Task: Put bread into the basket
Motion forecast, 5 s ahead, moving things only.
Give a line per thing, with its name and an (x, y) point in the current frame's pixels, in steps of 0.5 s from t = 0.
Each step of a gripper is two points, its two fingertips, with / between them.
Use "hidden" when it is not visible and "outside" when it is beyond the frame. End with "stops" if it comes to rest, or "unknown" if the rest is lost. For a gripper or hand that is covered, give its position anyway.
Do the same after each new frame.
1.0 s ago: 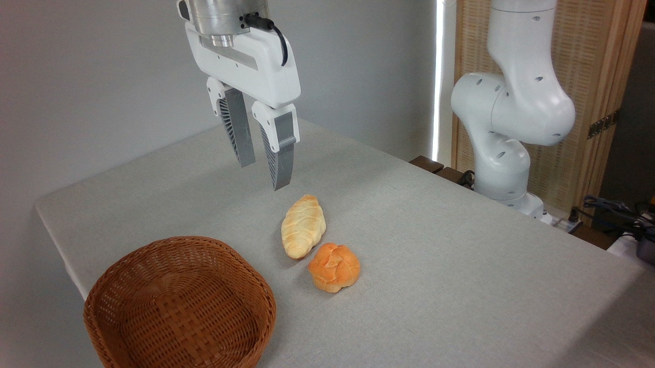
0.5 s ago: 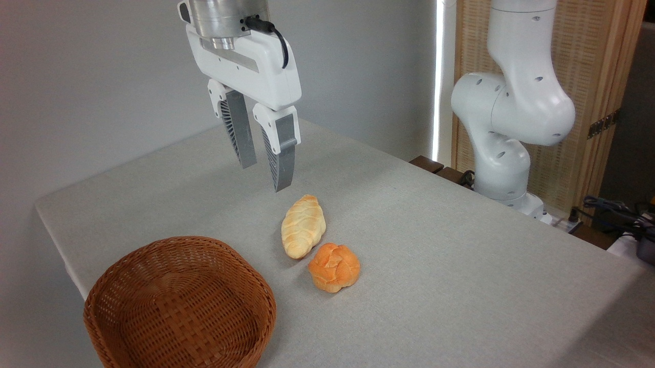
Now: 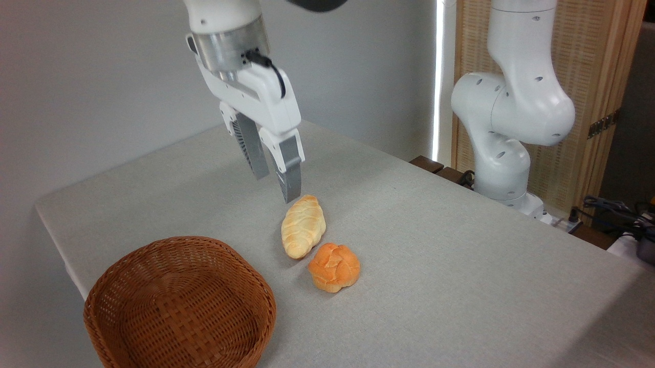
long pale bread roll: (303, 227) (303, 227) (303, 227) (301, 226) (298, 225) (291, 221) (274, 209) (257, 197) (198, 241) (182, 279) (182, 286)
robot gripper: (261, 178)/(293, 201) (270, 197)/(306, 215) (279, 216)/(319, 228) (283, 224)/(322, 235) (282, 226)/(319, 237) (280, 222)/(308, 231) (266, 209)/(287, 217) (252, 196)/(266, 204) (196, 238)/(206, 250) (169, 260)/(182, 285) (185, 240)/(204, 266)

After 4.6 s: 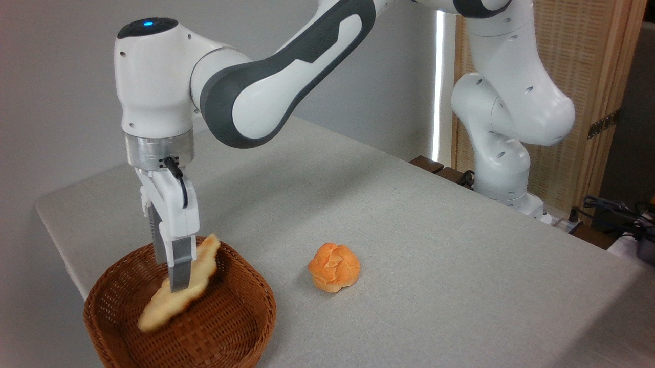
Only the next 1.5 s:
robot gripper: (166, 263)/(179, 290) (190, 234)/(211, 260) (213, 206)/(242, 230) (232, 183)/(267, 205)

